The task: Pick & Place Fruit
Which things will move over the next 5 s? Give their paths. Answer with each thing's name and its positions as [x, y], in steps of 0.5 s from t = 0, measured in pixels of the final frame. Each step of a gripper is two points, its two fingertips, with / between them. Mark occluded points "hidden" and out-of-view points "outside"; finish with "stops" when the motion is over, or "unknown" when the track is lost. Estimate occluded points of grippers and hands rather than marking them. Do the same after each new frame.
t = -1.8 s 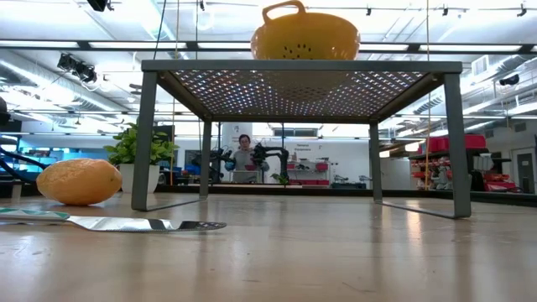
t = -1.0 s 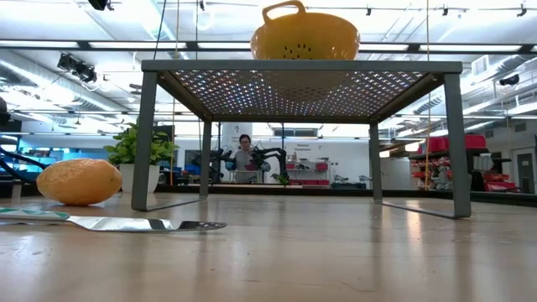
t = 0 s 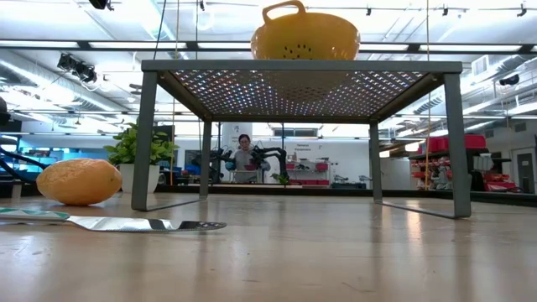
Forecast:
dark avocado: hidden hidden hidden hidden [381, 7] [368, 2] hidden hidden [321, 8] [324, 13] [324, 14]
robot's right gripper: outside outside outside outside [382, 1]/[375, 23] outside/[360, 10] outside outside outside/[310, 21] [312, 10]/[313, 31] [314, 15]/[315, 34]

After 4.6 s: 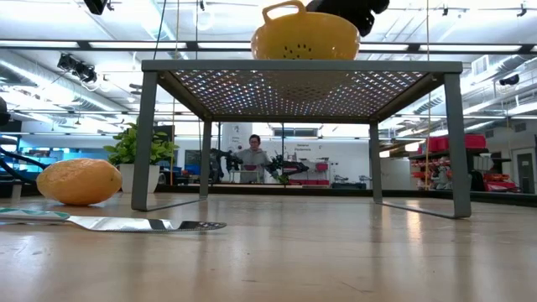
robot's right gripper: [316, 18]/[317, 37] [314, 14]/[315, 35] [313, 13]/[315, 35] outside outside outside outside outside outside outside outside

